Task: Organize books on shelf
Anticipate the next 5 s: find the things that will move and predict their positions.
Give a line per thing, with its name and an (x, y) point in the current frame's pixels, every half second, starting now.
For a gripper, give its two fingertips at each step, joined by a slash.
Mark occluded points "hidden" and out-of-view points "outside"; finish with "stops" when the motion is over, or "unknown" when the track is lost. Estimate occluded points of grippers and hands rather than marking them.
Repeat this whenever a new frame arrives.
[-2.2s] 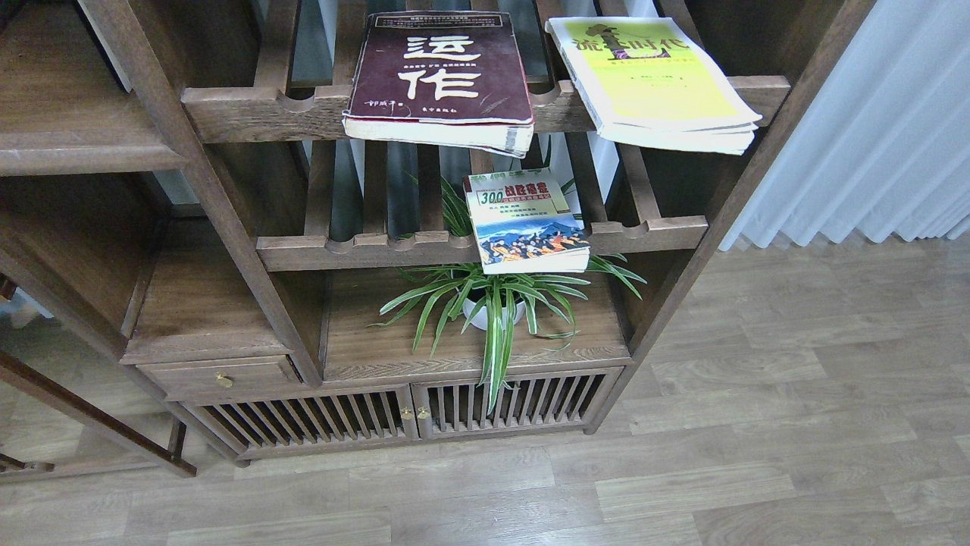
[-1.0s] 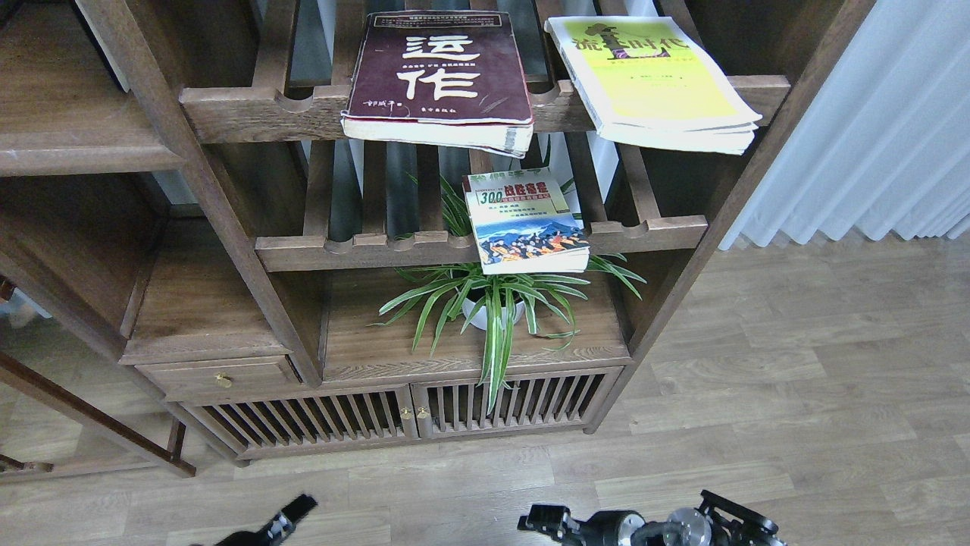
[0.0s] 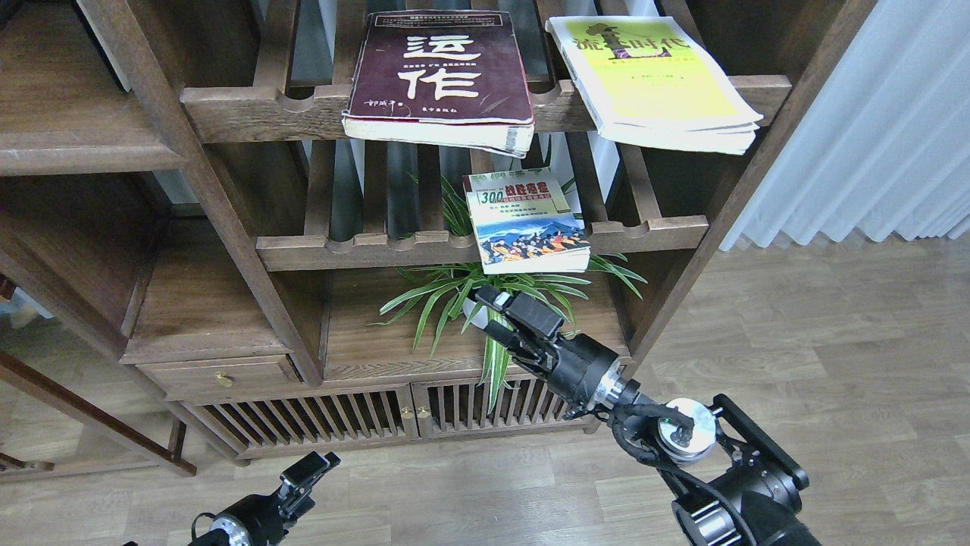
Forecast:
small book with colorful mountain cover: (526, 221) (526, 221) (525, 221) (523, 216) (521, 223) (518, 234) (466, 330) (428, 399) (431, 404) (444, 401) (444, 403)
robot's left gripper: (315, 465)/(353, 506) (313, 471)/(351, 511) (315, 471)/(353, 511) (313, 472)/(351, 512) (311, 475)/(349, 515) (320, 459)/(364, 494) (337, 440)/(382, 482) (322, 435)/(371, 474) (403, 385)/(450, 429) (446, 380)/(495, 428) (413, 400)/(466, 439)
robot's right gripper: (516, 281)/(474, 327) (555, 254)/(515, 286) (555, 236)/(523, 259) (533, 235)/(529, 238) (525, 228)/(522, 230) (516, 312)/(514, 314) (454, 403)/(452, 405) (444, 433)/(443, 435) (444, 438)/(442, 441) (445, 437)/(443, 440) (454, 430)/(452, 432)

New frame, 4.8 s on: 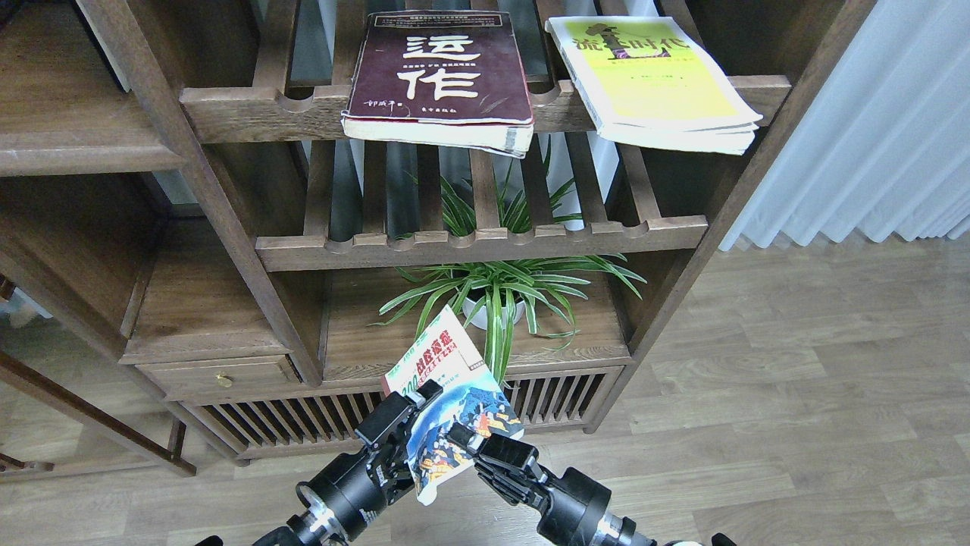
small book with colorful mountain cover: (446, 403) (443, 402) (440, 408) (442, 403) (446, 393) (400, 408) (170, 389) (49, 317) hidden hidden hidden
robot's left gripper: (433, 389)/(483, 433) (406, 400)/(460, 438) (414, 392)/(462, 426) (437, 386)/(452, 395) (458, 378)/(458, 378) (374, 417)/(374, 417) (182, 409)/(183, 409) (28, 310)/(28, 310) outside outside outside
robot's right gripper: (448, 435)/(446, 437) (455, 431)/(453, 434) (450, 439)/(448, 441) (449, 441)/(447, 443) (455, 435)/(441, 453) (483, 455)/(448, 514) (496, 448)/(463, 504) (498, 437)/(465, 492) (502, 432)/(470, 486) stops

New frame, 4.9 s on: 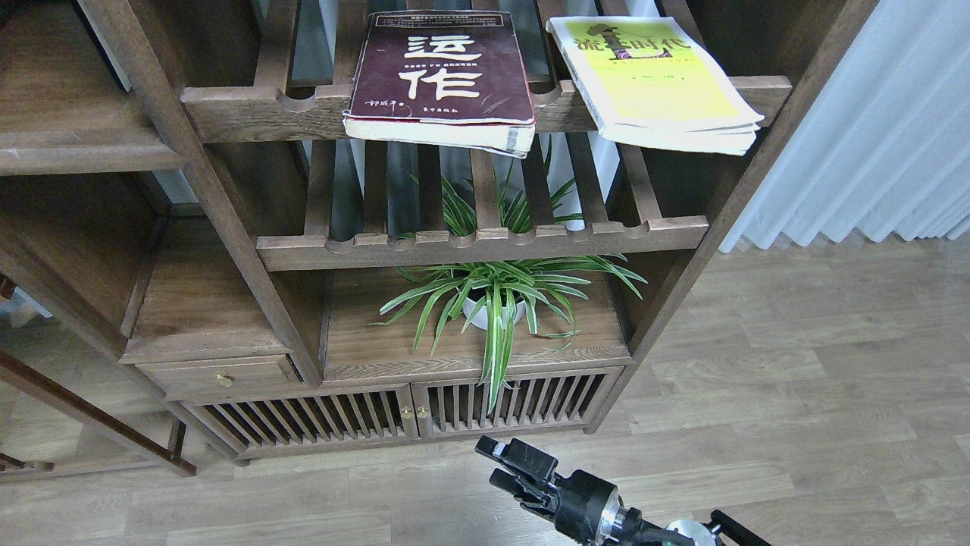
small book with colorful mountain cover: hidden hidden hidden (12, 23) (26, 18) (39, 39) (32, 59) stops
robot's left gripper: outside outside outside outside outside outside outside outside/(29, 55) outside outside (122, 362)/(145, 430)
robot's right gripper: (504, 434)/(471, 488) (504, 435)/(471, 489) (504, 436)/(472, 490) (506, 436)/(473, 489) (507, 440)/(473, 494) (506, 442)/(473, 495) (506, 443)/(473, 497) (507, 442)/(474, 495) (508, 442)/(474, 495) (514, 434)/(479, 485) (524, 313)/(480, 360)

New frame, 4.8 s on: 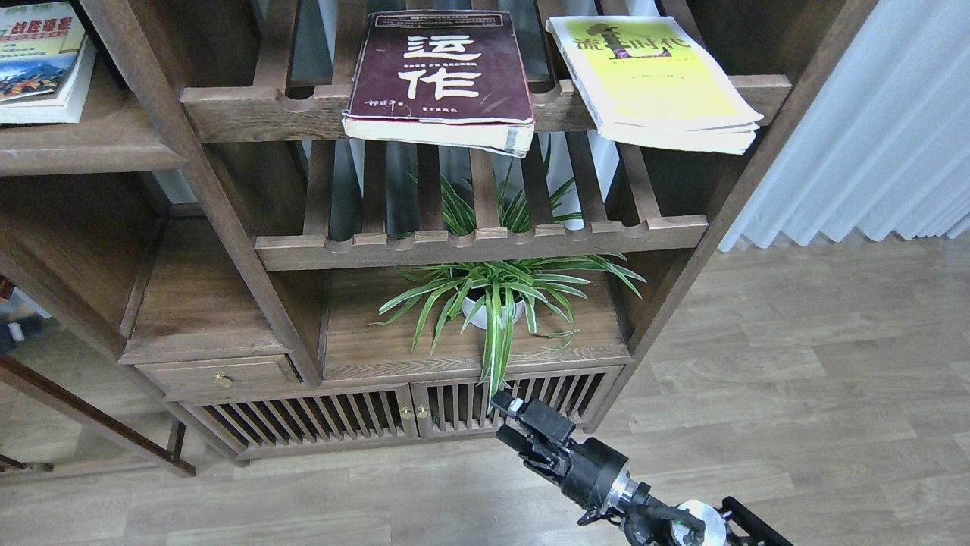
yellow-green book: (653, 82) (653, 82) (653, 82) (653, 82) (664, 72) (693, 50) (737, 88) (711, 200) (556, 302) (493, 347) (477, 351)
robot's left gripper: (45, 321)/(69, 394) (207, 390)/(235, 449) (226, 413)/(253, 471) (224, 428)/(251, 487) (221, 446)/(248, 506) (225, 450)/(251, 509) (221, 465)/(248, 525) (288, 434)/(321, 489) (361, 379)/(408, 434) (402, 352)/(456, 405) (429, 332)/(486, 377)
robot's right gripper: (515, 366)/(475, 415) (568, 216)/(513, 261) (610, 159)/(547, 207) (641, 89)/(575, 137) (663, 89)/(626, 115) (709, 50)/(706, 52) (779, 112)/(777, 113) (701, 309)/(701, 309) (543, 337)/(543, 337) (520, 361)/(520, 362) (498, 368)/(498, 368)

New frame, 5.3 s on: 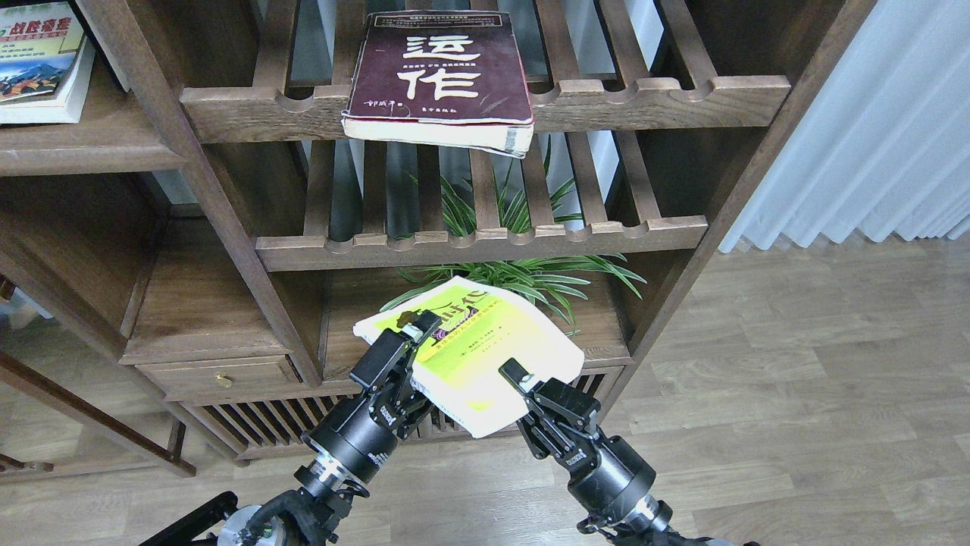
yellow-green book: (471, 352) (474, 336) (424, 331) (285, 364) (112, 319) (21, 265) hidden hidden (8, 45) (20, 25) (36, 42)
robot's left gripper: (441, 318)/(494, 356) (462, 305)/(464, 306) (408, 314)/(408, 314) (251, 334)/(251, 335) (80, 281)/(81, 282) outside outside outside outside outside outside
robot's right gripper: (493, 372)/(492, 372) (489, 373)/(488, 374) (511, 370)/(462, 422) (481, 378)/(437, 438) (480, 380)/(437, 440) (479, 377)/(436, 437) (477, 379)/(435, 439) stops

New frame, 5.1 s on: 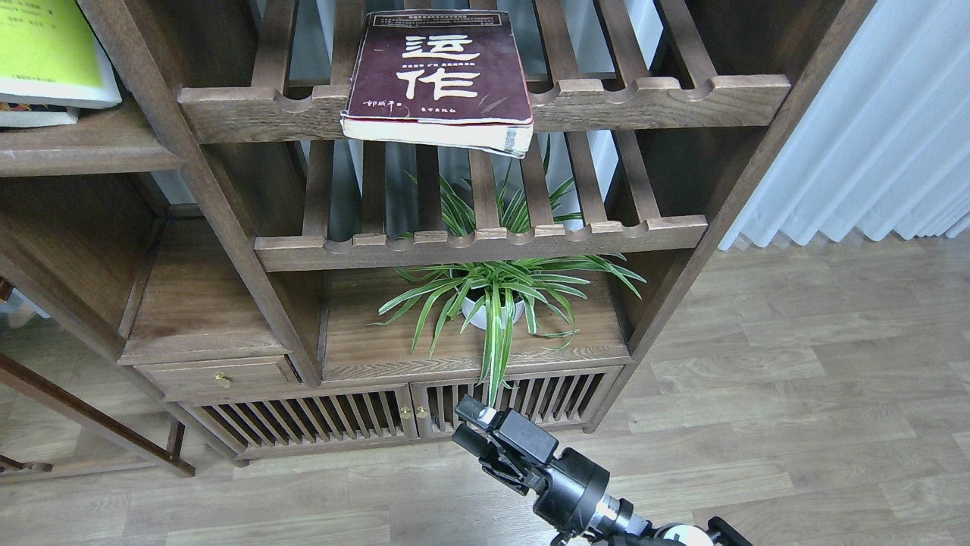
yellow-green book: (39, 45) (55, 48) (70, 44) stops
maroon book with white characters: (440, 80) (440, 80) (440, 80) (440, 80) (440, 80) (440, 80) (440, 80) (440, 80) (441, 72) (434, 59) (406, 64)
robot's left gripper: outside outside outside outside (54, 320)/(43, 400) (277, 431)/(285, 499) (308, 499)/outside (287, 533)/outside (280, 544)/outside (271, 544)/outside (255, 534)/outside
robot's right gripper: (477, 387)/(435, 447) (474, 390)/(431, 451) (474, 390)/(432, 451) (477, 387)/(434, 447) (485, 348)/(441, 406) (476, 260)/(429, 319) (455, 180)/(404, 247) (464, 93)/(410, 156) (495, 79)/(460, 115) (454, 77)/(453, 78) (462, 119)/(461, 120)

